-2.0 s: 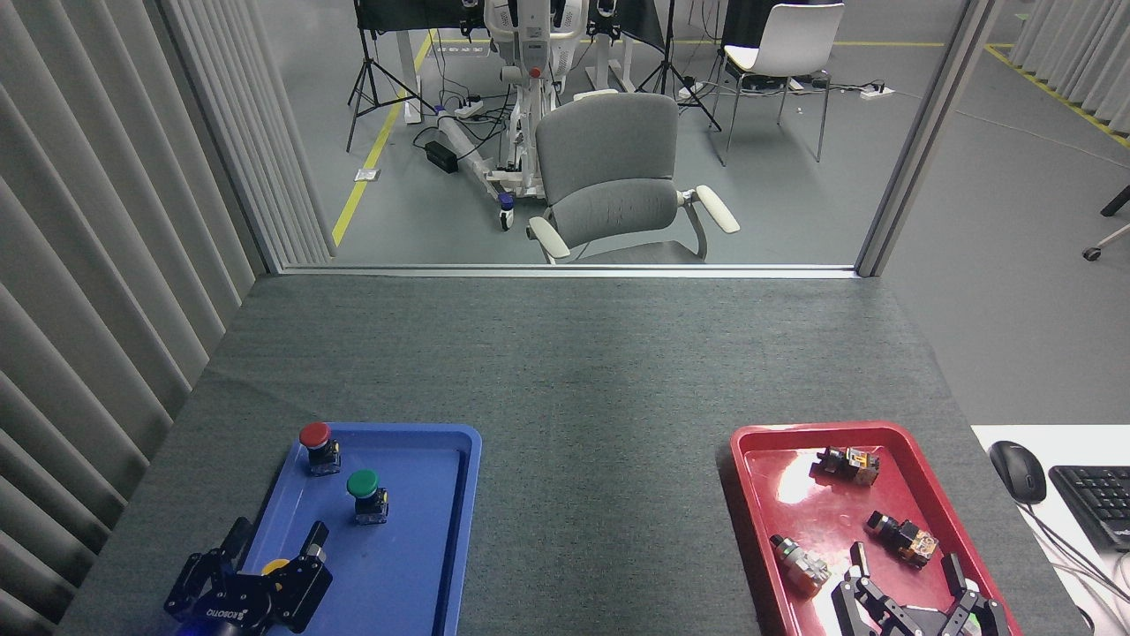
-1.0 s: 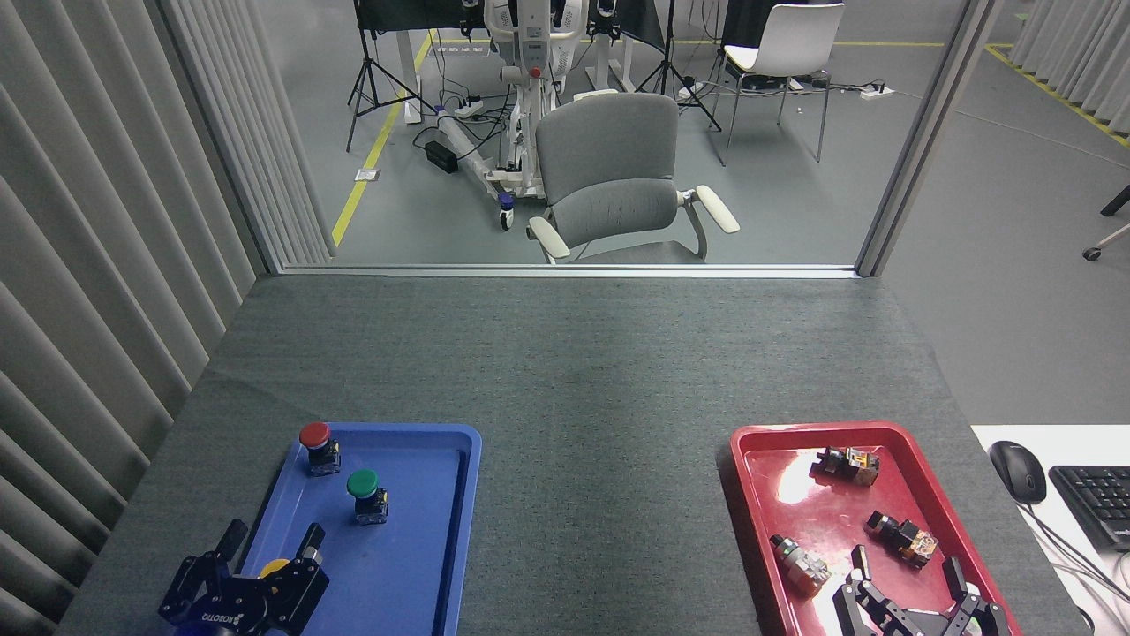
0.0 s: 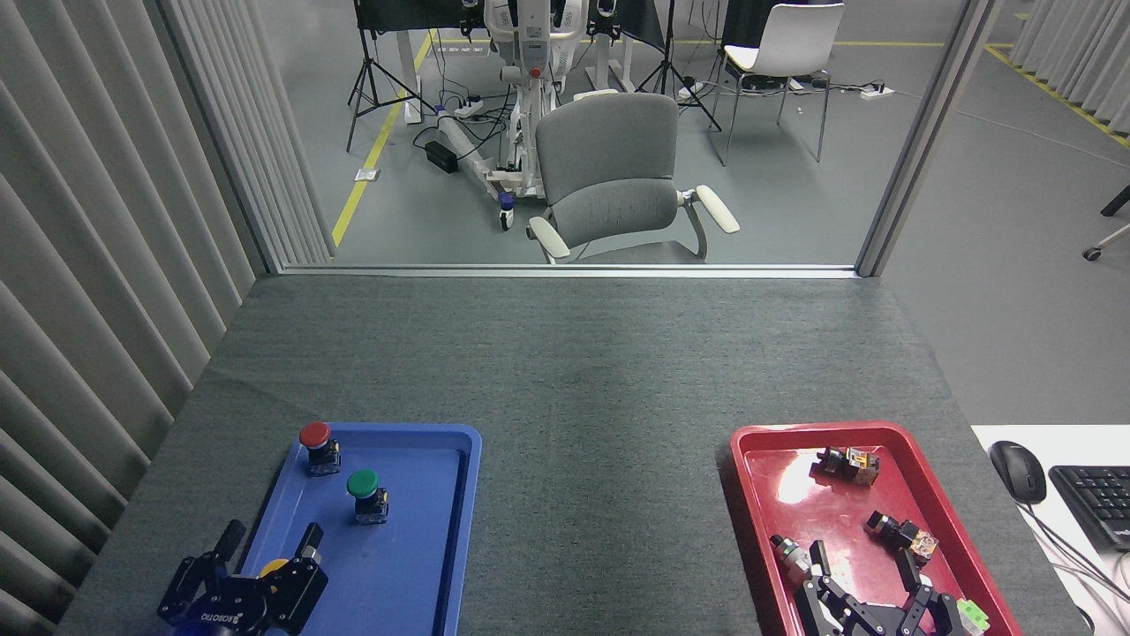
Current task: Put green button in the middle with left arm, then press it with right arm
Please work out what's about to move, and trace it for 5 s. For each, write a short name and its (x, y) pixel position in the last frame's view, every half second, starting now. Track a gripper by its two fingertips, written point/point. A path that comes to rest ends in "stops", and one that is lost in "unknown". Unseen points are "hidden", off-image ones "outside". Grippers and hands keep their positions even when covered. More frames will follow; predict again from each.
green push button: (367, 496) (367, 496) (367, 496) (367, 496) (367, 496) (367, 496) (367, 496) (367, 496) (368, 496) (374, 493) (417, 465)
robot's left gripper: (240, 516)/(311, 518) (240, 515)/(311, 517) (252, 512)/(324, 511) (325, 500)/(400, 494) (367, 514)/(439, 505) (362, 511)/(432, 499) (344, 508)/(411, 493) (339, 504)/(403, 490) (342, 494)/(390, 483) (363, 492)/(387, 488) (396, 457)/(419, 455)
robot's right gripper: (899, 547)/(819, 541) (896, 545)/(816, 539) (895, 548)/(813, 543) (883, 561)/(801, 556) (869, 544)/(787, 546) (857, 548)/(776, 551) (855, 544)/(772, 547) stops

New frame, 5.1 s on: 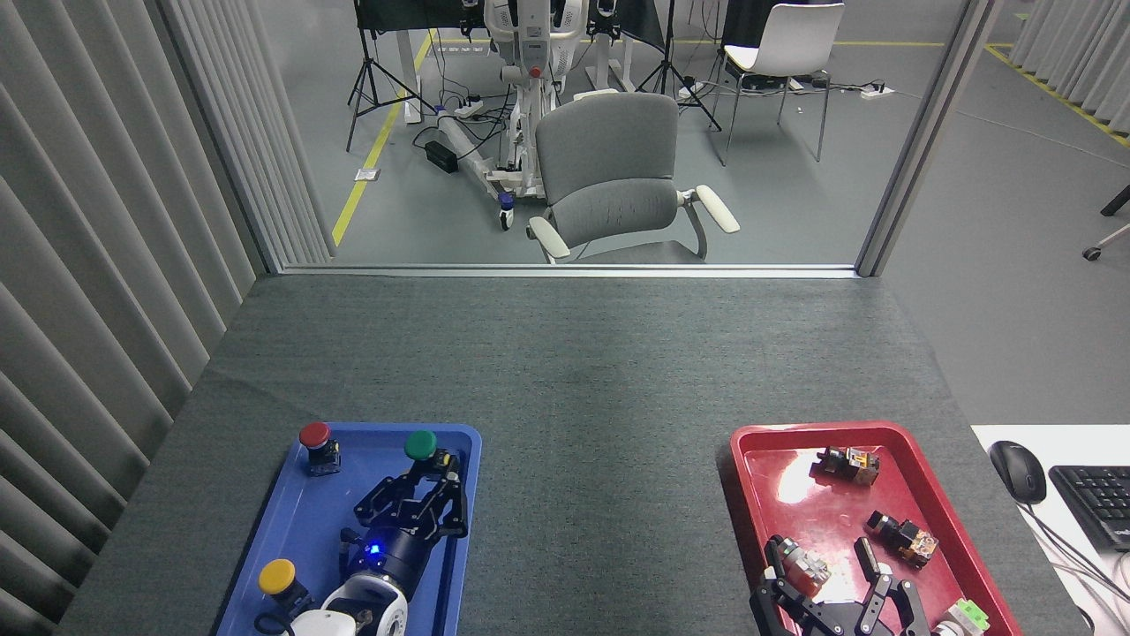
green push button: (427, 458) (560, 506) (616, 539) (629, 554) stops
robot's left gripper: (433, 449)/(453, 451) (567, 496)/(580, 503) (622, 528)/(636, 536) (628, 543)/(648, 555) (597, 537)/(657, 572) (574, 528)/(635, 564) (447, 494)/(512, 516) (291, 498)/(362, 507) (252, 504)/(323, 511) (241, 507)/(313, 511) (239, 513)/(311, 518)
robot's right gripper: (856, 537)/(773, 542) (854, 534)/(771, 538) (843, 530)/(761, 537) (838, 530)/(757, 538) (832, 525)/(751, 534) (814, 518)/(735, 527) (728, 486)/(659, 504) (638, 493)/(625, 499) (619, 516)/(619, 517) (613, 523)/(612, 524) (617, 537)/(615, 538)

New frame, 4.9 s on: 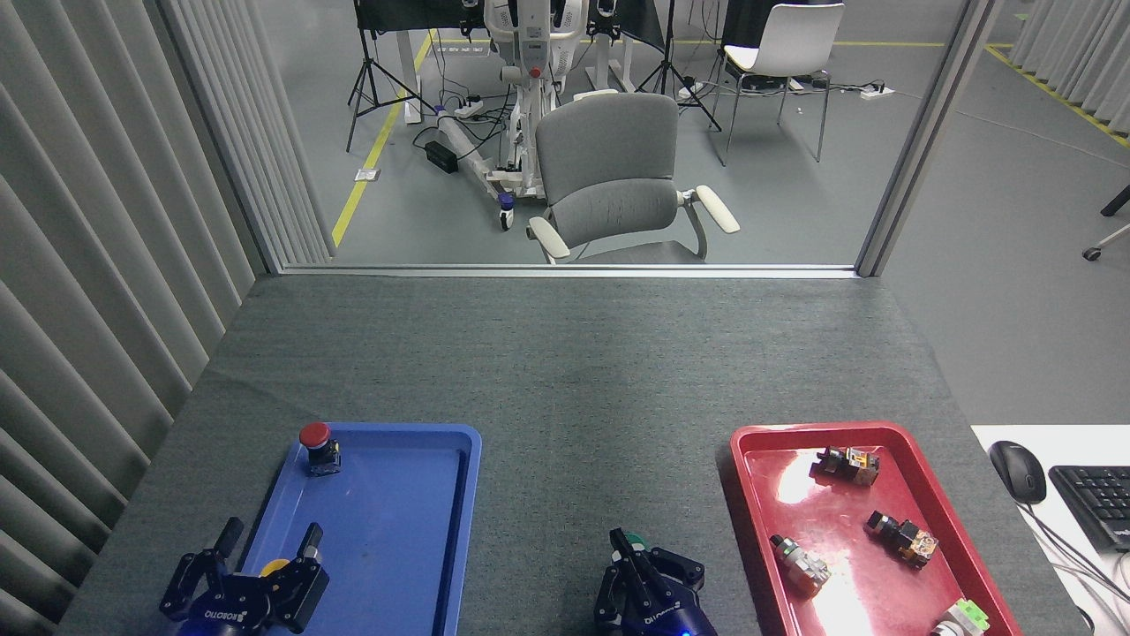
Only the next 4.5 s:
robot's left gripper: (239, 513)/(311, 518) (239, 514)/(312, 518) (238, 514)/(311, 518) (230, 513)/(304, 516) (223, 515)/(298, 518) (223, 518)/(298, 520) (224, 519)/(299, 521) (221, 526)/(296, 528) (213, 534)/(288, 536) (210, 535)/(286, 536)
robot's right gripper: (617, 535)/(615, 536) (618, 539)/(616, 540) (618, 512)/(616, 513) (680, 483)/(629, 497) (761, 505)/(686, 519) (799, 534)/(721, 546) (857, 549)/(776, 552) (865, 547)/(783, 549) (882, 547)/(798, 546) (880, 549)/(795, 549)

